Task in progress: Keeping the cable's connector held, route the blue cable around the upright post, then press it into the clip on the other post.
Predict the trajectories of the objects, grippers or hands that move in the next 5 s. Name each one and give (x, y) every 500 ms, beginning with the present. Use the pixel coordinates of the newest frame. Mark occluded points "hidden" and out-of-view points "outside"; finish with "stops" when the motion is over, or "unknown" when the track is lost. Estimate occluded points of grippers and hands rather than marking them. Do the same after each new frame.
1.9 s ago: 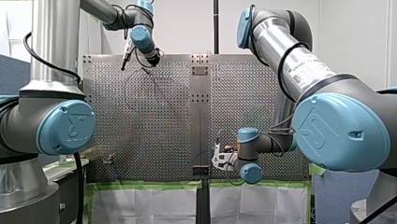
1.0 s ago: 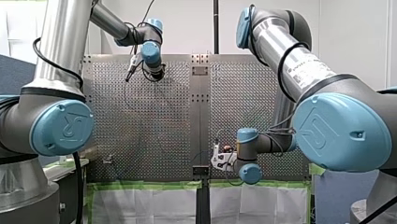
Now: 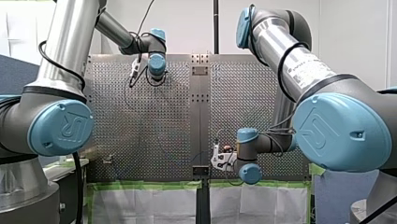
robot's left gripper: (160, 75) (157, 83) (159, 80) (158, 83) (161, 93) (160, 98) (159, 111) (159, 111) (159, 122) (158, 135) (158, 146)

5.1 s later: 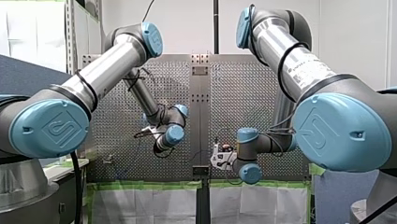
robot's left gripper: (160, 148) (167, 152) (172, 155) (177, 157) (182, 159) (186, 158) (189, 158) (196, 158) (201, 162) (201, 165) (197, 165)
robot's right gripper: (228, 151) (228, 152) (230, 152) (233, 152) (235, 151) (238, 151) stops

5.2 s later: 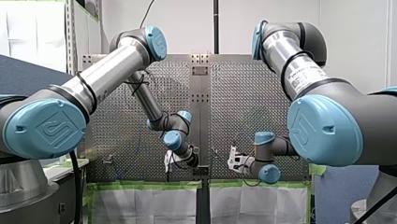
robot's left gripper: (197, 164) (198, 159) (200, 167) (204, 167) (209, 167) (207, 167) (205, 168) stops

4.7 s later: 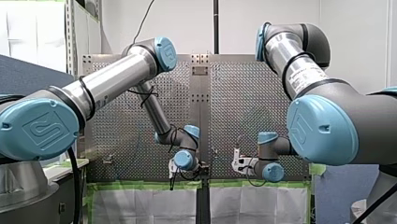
robot's left gripper: (200, 167) (204, 167) (207, 166) (208, 166) (198, 160) (203, 164) (207, 166) (210, 163) (208, 162) stops
robot's right gripper: (244, 161) (242, 162) (239, 162) (238, 162) (243, 162) (241, 162) (238, 164) stops

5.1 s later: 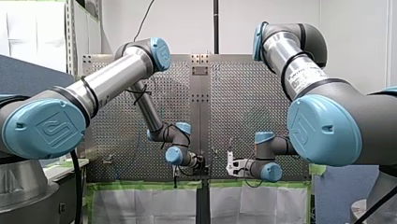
robot's left gripper: (205, 164) (210, 166) (214, 164) (208, 161) (208, 160) (208, 159) (209, 158) (211, 157) (211, 155) (208, 153) (208, 160)
robot's right gripper: (235, 164) (240, 163) (245, 167) (248, 163) (245, 161) (245, 154) (246, 153) (248, 151) (248, 150) (251, 149) (253, 147)

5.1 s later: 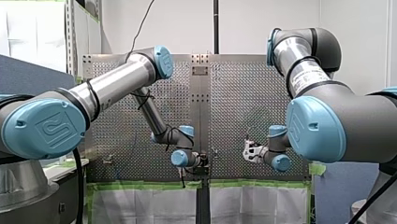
robot's left gripper: (208, 160) (206, 159) (200, 159) (199, 155) (202, 158) (202, 165) (205, 156) (212, 158) stops

